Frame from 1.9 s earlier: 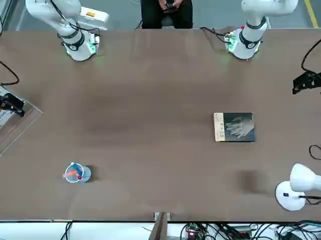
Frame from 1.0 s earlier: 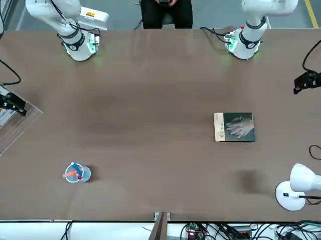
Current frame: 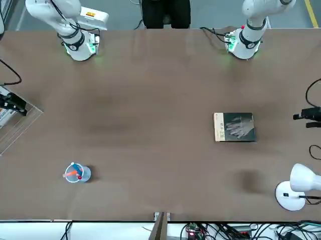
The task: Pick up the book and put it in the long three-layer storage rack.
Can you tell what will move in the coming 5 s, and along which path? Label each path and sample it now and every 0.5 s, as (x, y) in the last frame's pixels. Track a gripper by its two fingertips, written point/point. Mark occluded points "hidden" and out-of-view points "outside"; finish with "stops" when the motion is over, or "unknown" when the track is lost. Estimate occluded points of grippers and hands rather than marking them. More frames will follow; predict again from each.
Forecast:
left gripper: (26, 114)/(24, 116) (26, 114)/(24, 116) (26, 114)/(24, 116) (27, 111)/(25, 113) (25, 105)/(23, 107) (25, 100)/(22, 102) (25, 97)/(22, 100) (26, 97)/(23, 100) (28, 97)/(25, 99) (30, 97)/(27, 99) (31, 97)/(28, 98)
right gripper: (293, 118)/(306, 125) (285, 120)/(296, 129) (277, 123)/(285, 131) (273, 125)/(278, 131) (269, 127)/(274, 133) (265, 128)/(269, 134) (259, 130)/(263, 135) (256, 130)/(259, 135) (253, 130)/(257, 135) (251, 130)/(255, 135) (250, 130)/(253, 135)

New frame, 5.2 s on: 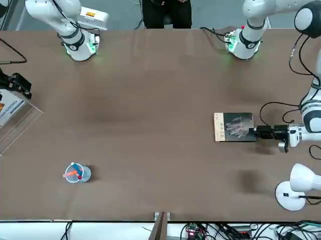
dark book with hands on its cover: (234, 127) (234, 127) (234, 127) (234, 127) (234, 127) (233, 127) (233, 126) (234, 126) (237, 125) (236, 122) (230, 119)
right gripper: (249, 130)/(253, 135) (248, 130)/(252, 135) (247, 131)/(251, 135) (246, 131)/(249, 134) (245, 132)/(248, 134) (245, 132)/(247, 134) (246, 131)/(248, 134) (248, 131)/(250, 133) (251, 130)/(253, 132) (251, 127)/(253, 129) (244, 122)/(247, 124)

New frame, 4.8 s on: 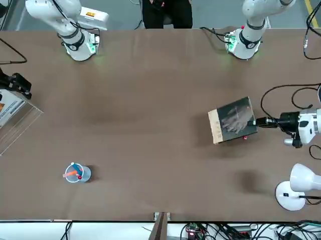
dark book with hands on its cover: (233, 121) (225, 117) (218, 114) (203, 108) (181, 107) (161, 110) (145, 118) (133, 119) (129, 118) (127, 116) (124, 114)
left gripper: (31, 97)/(28, 98) (31, 97)/(28, 98) (31, 97)/(28, 98) (32, 97)/(29, 98) (32, 96)/(29, 98) (32, 95)/(29, 97) (32, 95)/(29, 97) (34, 95)/(31, 97) (38, 95)/(36, 97) (42, 100)/(40, 102) (46, 105)/(43, 107)
right gripper: (248, 123)/(250, 125) (239, 120)/(242, 122) (231, 116)/(234, 119) (216, 111)/(219, 113) (196, 111)/(199, 113) (178, 115)/(181, 117) (163, 122)/(166, 124) (152, 123)/(156, 125) (148, 123)/(152, 125) (145, 121)/(148, 123) (142, 119)/(145, 121)

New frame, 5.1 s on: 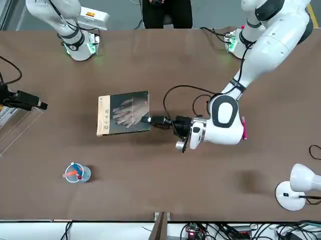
dark book with hands on its cover: (124, 113) (122, 113) (121, 111) (119, 109) (117, 108) (116, 107) (115, 107) (113, 106) stops
left gripper: (47, 106)/(44, 108) (59, 113)/(55, 113) (63, 113)/(60, 116) (67, 114)/(64, 118) (71, 113)/(71, 117) (75, 111)/(77, 115) (78, 107)/(82, 112) (81, 104)/(86, 109) (84, 102)/(89, 107) (89, 100)/(90, 105) (91, 99)/(91, 103)
right gripper: (141, 119)/(144, 121) (138, 118)/(142, 120) (137, 117)/(140, 119) (135, 115)/(139, 117) (134, 114)/(137, 116) (133, 114)/(136, 116) (132, 113)/(136, 115) (130, 112)/(134, 115) stops

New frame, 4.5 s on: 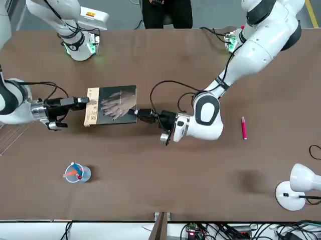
dark book with hands on its cover: (111, 106) (112, 106) (112, 106) (111, 107) (108, 110) (100, 112) (87, 114) (74, 115) (61, 116) (51, 114) (42, 111)
left gripper: (89, 100)/(90, 105) (91, 99)/(91, 103) (94, 98)/(92, 101) (94, 98)/(91, 101) (90, 99)/(87, 102) (82, 101)/(79, 104) (70, 102)/(67, 105) (57, 103)/(55, 105) (45, 104)/(43, 105) (35, 102)/(32, 104) (28, 100)/(25, 102)
right gripper: (128, 112)/(132, 114) (128, 112)/(132, 114) (128, 112)/(132, 114) (128, 111)/(132, 115) (128, 111)/(133, 116) (128, 111)/(132, 116) (132, 113)/(135, 119) (137, 117)/(142, 122) (142, 120)/(150, 126) (147, 121)/(156, 126) (161, 122)/(171, 127)

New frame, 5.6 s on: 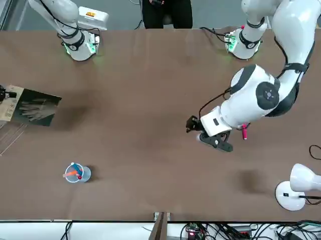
dark book with hands on its cover: (29, 106) (20, 105) (12, 104) (4, 103) (2, 105) (0, 107) (0, 109) stops
right gripper: (187, 131)/(200, 136) (194, 131)/(208, 136) (202, 131)/(216, 136) (209, 131)/(224, 136) (217, 130)/(232, 135) (226, 129)/(242, 133) (237, 128)/(254, 131) (247, 126)/(264, 129) (249, 121)/(267, 123) (252, 116)/(270, 118) (253, 113)/(271, 115)

